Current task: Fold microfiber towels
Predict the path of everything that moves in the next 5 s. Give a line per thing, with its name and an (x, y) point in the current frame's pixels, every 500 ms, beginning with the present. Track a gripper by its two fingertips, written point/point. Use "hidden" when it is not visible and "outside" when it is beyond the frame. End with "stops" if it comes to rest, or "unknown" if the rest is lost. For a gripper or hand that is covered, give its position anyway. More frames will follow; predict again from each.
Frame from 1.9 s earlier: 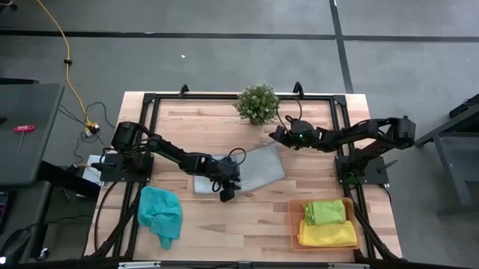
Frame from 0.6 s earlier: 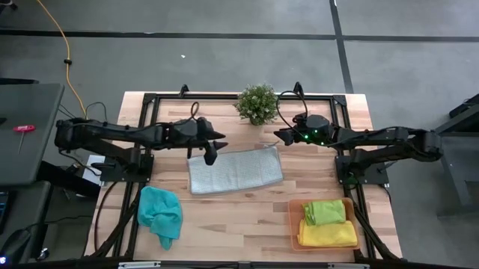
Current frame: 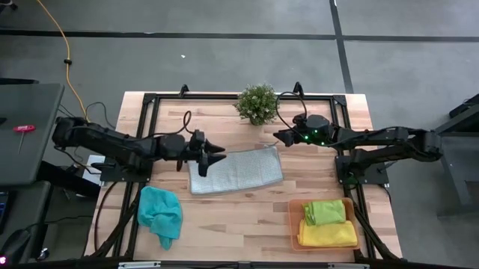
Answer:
robot's left gripper: (225, 150)/(226, 156) (220, 168)/(220, 171) (208, 174)/(208, 174) (206, 176)/(206, 176) (204, 169)/(204, 169) (197, 167)/(197, 167) (193, 180)/(193, 180) (189, 184)/(189, 185) (191, 182)/(190, 190) (190, 182)/(188, 191) (190, 183)/(190, 185)
robot's right gripper: (273, 134)/(278, 132) (270, 154)/(273, 149) (270, 166)/(270, 165) (274, 177)/(274, 177) (279, 179)/(279, 179) (283, 174)/(283, 174) (290, 170)/(290, 170) (288, 171)/(288, 171) (287, 171)/(287, 171) (285, 171)/(285, 171) (274, 181)/(274, 179)

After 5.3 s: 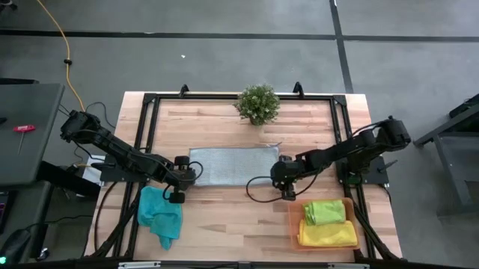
robot's left gripper: (190, 184)/(190, 184) (190, 184)/(189, 184) (189, 184)/(189, 184) (189, 187)/(189, 187) (186, 179)/(186, 179) (190, 166)/(190, 166) (189, 160)/(189, 160) (190, 155)/(190, 155) (190, 153)/(190, 154) (187, 147)/(191, 151) (198, 149)/(200, 156)
robot's right gripper: (276, 188)/(276, 180) (277, 188)/(277, 180) (277, 183)/(277, 182) (276, 190)/(276, 190) (278, 178)/(278, 178) (278, 170)/(278, 170) (278, 162)/(278, 162) (279, 161)/(279, 161) (279, 159)/(279, 159) (277, 154)/(281, 151) (279, 154)/(286, 147)

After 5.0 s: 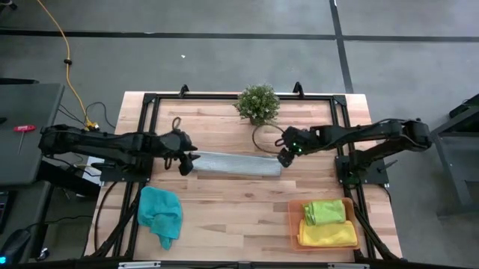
light gray microfiber towel: (235, 164) (235, 164) (236, 164) (236, 164) (237, 164) (239, 163) (243, 161) (245, 162) (243, 162) (246, 163) (258, 167)
robot's left gripper: (198, 149)/(200, 156) (199, 157)/(201, 164) (198, 163)/(198, 165) (198, 163)/(198, 164) (198, 163)/(198, 164) (200, 162)/(200, 162) (205, 151)/(205, 151) (205, 155)/(205, 158) (201, 153)/(202, 163) (198, 148)/(199, 158) (207, 155)/(207, 164)
robot's right gripper: (279, 154)/(286, 147) (275, 170)/(280, 163) (281, 172)/(287, 168) (277, 169)/(285, 169) (273, 166)/(280, 168) (280, 162)/(282, 163) (284, 164)/(284, 164) (286, 164)/(286, 164) (286, 164)/(286, 164) (290, 168)/(290, 168) (303, 170)/(303, 170)

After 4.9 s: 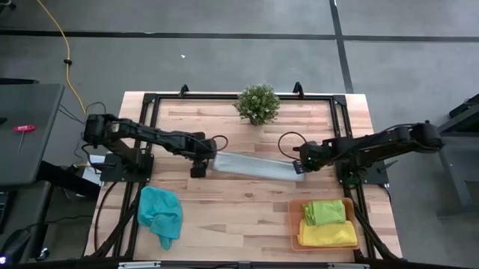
robot's left gripper: (204, 154)/(204, 163) (213, 158)/(213, 164) (214, 164)/(214, 164) (213, 164)/(213, 164) (213, 164)/(213, 164) (213, 164)/(213, 164) (213, 164)/(213, 164) (213, 164)/(213, 164) (213, 164)/(213, 164) (219, 164)/(219, 164) (220, 165)/(220, 165)
robot's right gripper: (303, 169)/(303, 169) (298, 168)/(298, 168) (295, 166)/(295, 166) (300, 168)/(300, 168) (301, 165)/(308, 164) (300, 177)/(310, 175) (297, 175)/(307, 176) (291, 172)/(299, 174) (299, 174)/(299, 174) (299, 174)/(299, 174) (285, 172)/(285, 172)

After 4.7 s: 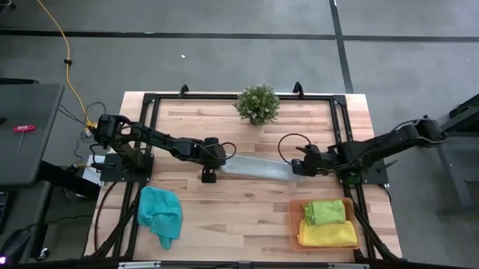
light gray microfiber towel: (261, 167) (255, 166) (249, 166) (244, 166) (242, 165) stops
robot's left gripper: (219, 164)/(219, 164) (220, 165)/(220, 165) (220, 165)/(220, 165) (221, 165)/(221, 165) (221, 164)/(221, 164) (215, 161)/(215, 161) (215, 151)/(215, 151) (235, 161)/(235, 161) (228, 168)/(228, 168) (226, 166)/(226, 166) (221, 164)/(221, 164)
robot's right gripper: (295, 172)/(295, 172) (277, 172)/(277, 172) (255, 163)/(255, 163) (240, 164)/(240, 164) (236, 161)/(237, 162) (228, 158)/(234, 160) (245, 157)/(252, 153) (268, 167)/(274, 165) (262, 168)/(269, 169) (250, 169)/(256, 171) (248, 171)/(253, 172)

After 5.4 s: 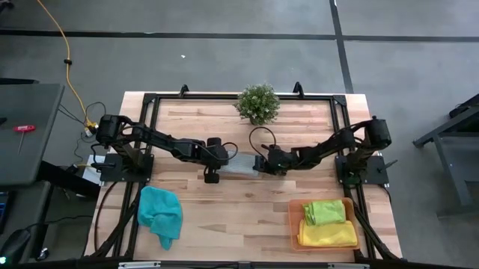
light gray microfiber towel: (239, 164) (239, 164) (239, 164) (239, 164) (241, 167) (244, 170) (250, 181) (261, 201) (272, 221) (285, 234) (302, 235)
robot's left gripper: (221, 162)/(221, 162) (221, 163)/(221, 163) (221, 163)/(221, 163) (221, 163)/(221, 163) (221, 163)/(221, 163) (222, 157)/(222, 157) (216, 141)/(216, 141) stops
robot's right gripper: (253, 168)/(258, 170) (264, 164)/(270, 165) (259, 166)/(265, 167) (253, 166)/(260, 167) (249, 165)/(258, 168) (259, 168)/(260, 168) (266, 189)/(266, 189) (280, 210)/(280, 210) (293, 225)/(293, 225) (305, 235)/(305, 235) (326, 227)/(326, 227)

